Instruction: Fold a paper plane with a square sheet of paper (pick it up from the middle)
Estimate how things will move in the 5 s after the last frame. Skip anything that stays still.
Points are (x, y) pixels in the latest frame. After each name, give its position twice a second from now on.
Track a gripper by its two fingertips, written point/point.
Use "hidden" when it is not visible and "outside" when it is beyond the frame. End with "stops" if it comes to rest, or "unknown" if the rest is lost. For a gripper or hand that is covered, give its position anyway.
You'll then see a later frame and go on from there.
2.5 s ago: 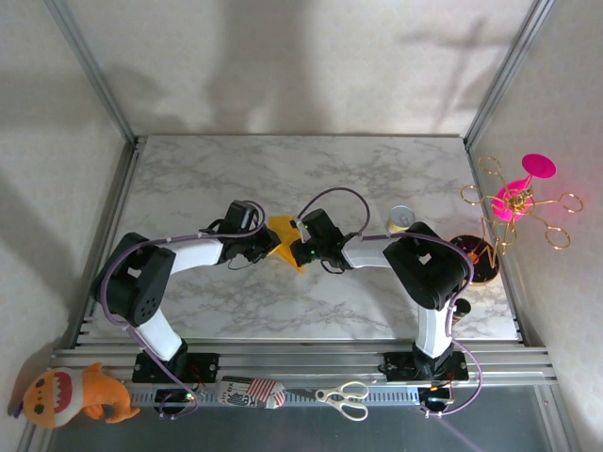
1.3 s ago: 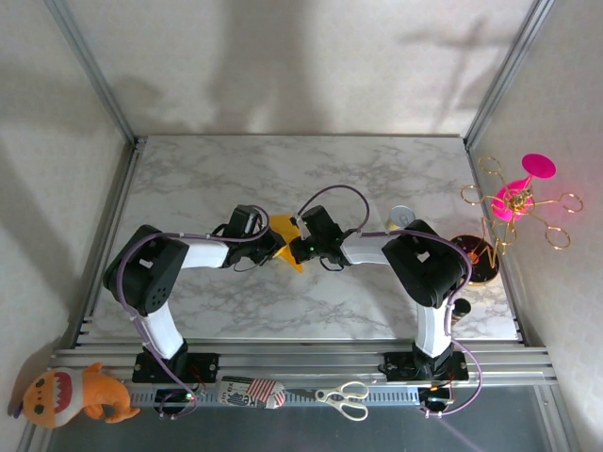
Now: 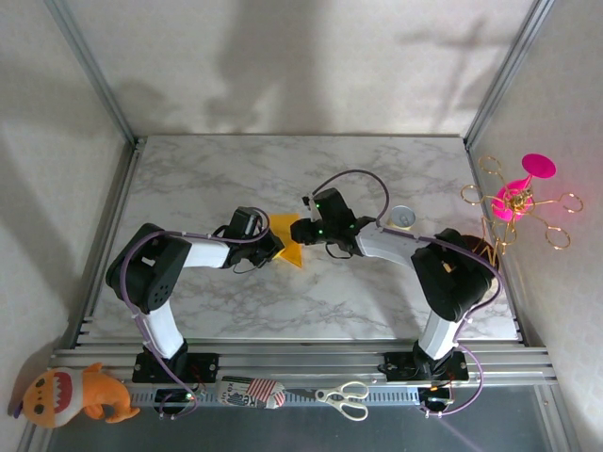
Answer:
robot's right gripper: (293, 232)/(302, 231) (292, 253)/(293, 253) (287, 258)/(288, 258) (289, 262)/(291, 262) (290, 263)/(292, 263) (299, 274)/(301, 273) (295, 262)/(297, 262) stops

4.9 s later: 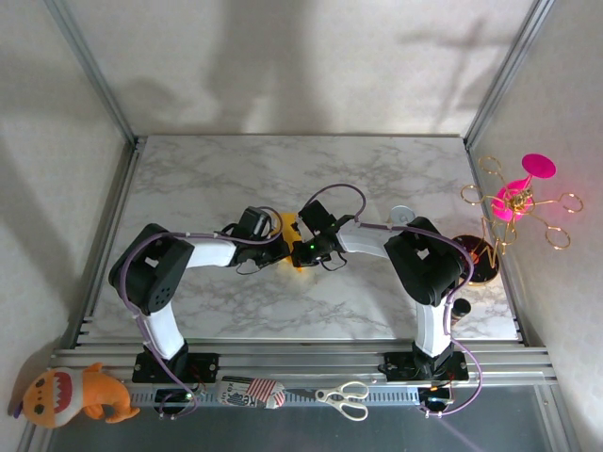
robot's left gripper: (288, 253)/(288, 253) (275, 244)/(276, 243) (247, 224)/(249, 222) (269, 237)/(271, 236) (283, 249)/(284, 248) (286, 244)/(287, 243) (259, 232)/(262, 230) (249, 232)/(258, 225) (267, 242)/(273, 236) (270, 245)/(275, 240) (274, 243)/(280, 237)
robot's right gripper: (296, 265)/(297, 265) (298, 266)/(298, 266) (296, 264)/(297, 264) (290, 245)/(294, 245) (292, 251)/(294, 252) (295, 255)/(297, 256) (297, 256)/(299, 256) (288, 235)/(295, 237) (292, 241)/(300, 242) (296, 243)/(303, 245) (297, 244)/(303, 245)

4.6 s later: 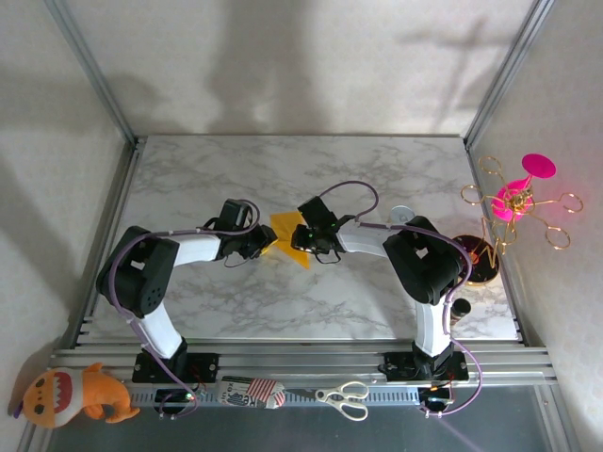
yellow folded paper: (291, 236) (291, 236) (290, 235) (290, 235) (289, 234) (290, 234) (291, 232) (282, 232) (275, 233) (269, 234) (267, 236)
robot's left gripper: (270, 245)/(276, 240) (274, 245)/(280, 238) (271, 244)/(278, 238) (272, 244)/(278, 238) (276, 242)/(280, 238) (279, 236)/(283, 234) (280, 236)/(280, 236) (275, 229)/(275, 229) (273, 232)/(274, 231) (267, 234)/(272, 226) (246, 243)/(250, 237)
robot's right gripper: (296, 243)/(303, 245) (297, 244)/(303, 245) (296, 243)/(302, 245) (296, 243)/(301, 244) (296, 242)/(301, 244) (296, 242)/(301, 243) (299, 234)/(310, 234) (296, 242)/(309, 233) (287, 252)/(295, 243) (290, 247)/(291, 245) (289, 249)/(290, 248)

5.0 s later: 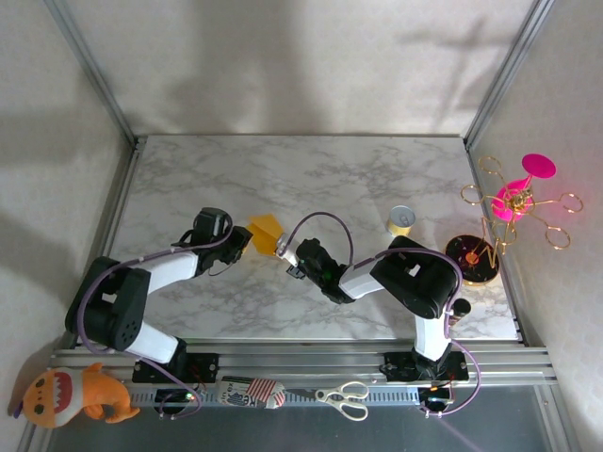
robot's left gripper: (247, 243)/(250, 237) (262, 246)/(265, 241) (263, 246)/(265, 243) (263, 247)/(265, 244) (261, 248)/(263, 245) (261, 245)/(265, 241) stops

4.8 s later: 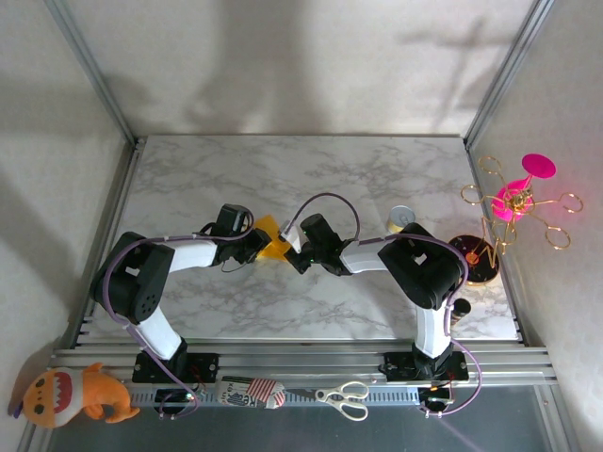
robot's left gripper: (264, 249)/(269, 243) (262, 243)/(267, 236) (266, 243)/(271, 237) (268, 242)/(271, 237) (270, 243)/(274, 239) (270, 239)/(273, 236) (273, 232)/(275, 230) (276, 237)/(277, 236) stops

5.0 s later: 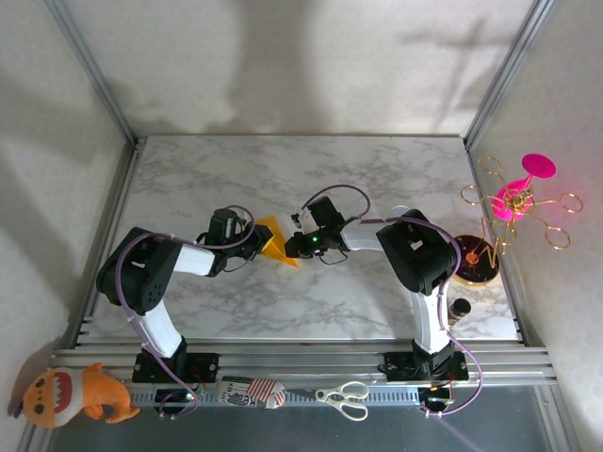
robot's right gripper: (285, 256)/(286, 256) (285, 256)/(287, 256) (286, 256)/(286, 256) (287, 256)/(287, 256) (287, 255)/(287, 255) (285, 255)/(287, 255) (287, 256)/(291, 256) (290, 257)/(292, 257) (293, 246)/(299, 246) (278, 253)/(281, 252) (283, 255)/(286, 254)

